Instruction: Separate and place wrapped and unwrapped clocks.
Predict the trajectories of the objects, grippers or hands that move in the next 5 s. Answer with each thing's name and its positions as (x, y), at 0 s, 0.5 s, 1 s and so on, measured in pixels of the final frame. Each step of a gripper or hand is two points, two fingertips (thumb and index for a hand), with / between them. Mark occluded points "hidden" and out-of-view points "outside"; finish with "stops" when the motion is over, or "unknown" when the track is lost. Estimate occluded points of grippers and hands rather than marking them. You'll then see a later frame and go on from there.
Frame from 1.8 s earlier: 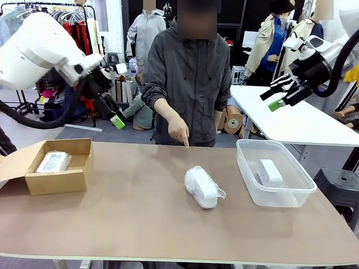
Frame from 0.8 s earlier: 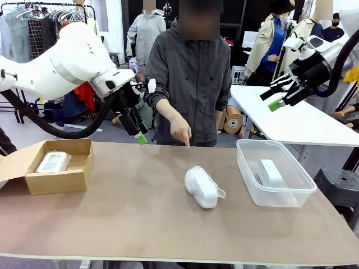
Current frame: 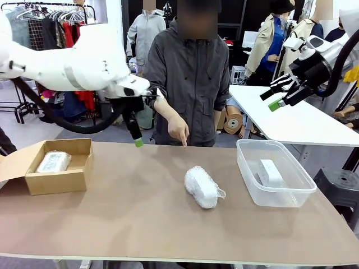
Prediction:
robot's left gripper: (140, 145)/(134, 132) (157, 152)/(141, 138) (173, 150)/(154, 140) (174, 151)/(155, 141) (180, 156)/(159, 147) (188, 161)/(165, 153) (205, 156)/(182, 152) (203, 157)/(181, 156) (203, 157)/(181, 156) (205, 161)/(184, 165) (211, 173)/(191, 179)

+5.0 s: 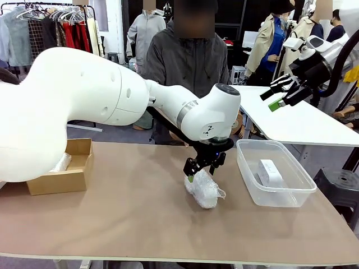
bubble-wrapped white clock: (203, 187) (203, 187) (203, 187) (203, 186) (203, 184) (209, 165) (200, 141) (190, 116) (184, 105) (182, 103) (181, 101)
human hand: (188, 137)/(187, 147) outside outside outside (160, 134)/(155, 138) outside outside outside outside outside outside
robot's left gripper: (211, 173)/(191, 179) (214, 181)/(194, 188) (213, 187)/(193, 193) (207, 189)/(196, 193) (210, 187)/(198, 189) (216, 170)/(202, 170) (212, 150)/(196, 150) (203, 121)/(187, 121) (190, 105)/(174, 104) stops

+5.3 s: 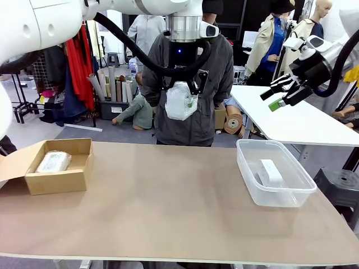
bubble-wrapped white clock: (181, 101) (155, 85) (110, 57) (59, 66) (39, 89) (43, 95) (43, 110) (36, 140) (46, 148) (53, 153) (56, 153)
robot's left gripper: (190, 106)/(175, 104) (179, 98)/(164, 94) (126, 63)/(110, 57) (63, 76)/(43, 65) (50, 95)/(28, 89) (53, 97)/(31, 92) (54, 109)/(33, 107) (44, 138)/(25, 139) (57, 150)/(41, 151) (61, 152)/(45, 153) (67, 154)/(52, 155)

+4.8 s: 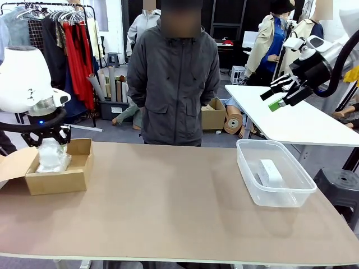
bubble-wrapped white clock: (53, 152) (62, 153) (64, 154) (66, 154) (68, 155) (69, 157) (70, 159) stops
robot's left gripper: (61, 152)/(45, 153) (71, 152)/(57, 153) (72, 152)/(58, 153) (74, 153)/(60, 154) (76, 154)/(63, 155) (77, 160)/(65, 160) (80, 161)/(62, 162) (82, 158)/(60, 159) (84, 152)/(61, 153) stops

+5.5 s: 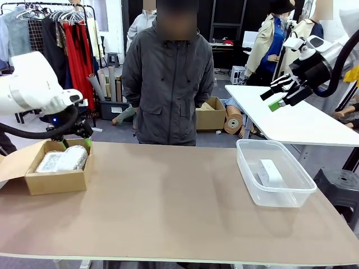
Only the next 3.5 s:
robot's left gripper: (88, 146)/(67, 148) (96, 126)/(81, 131) (94, 113)/(91, 111) (97, 103)/(96, 99) (98, 107)/(98, 102) (96, 109)/(101, 101) (95, 106)/(102, 96) (96, 105)/(103, 96)

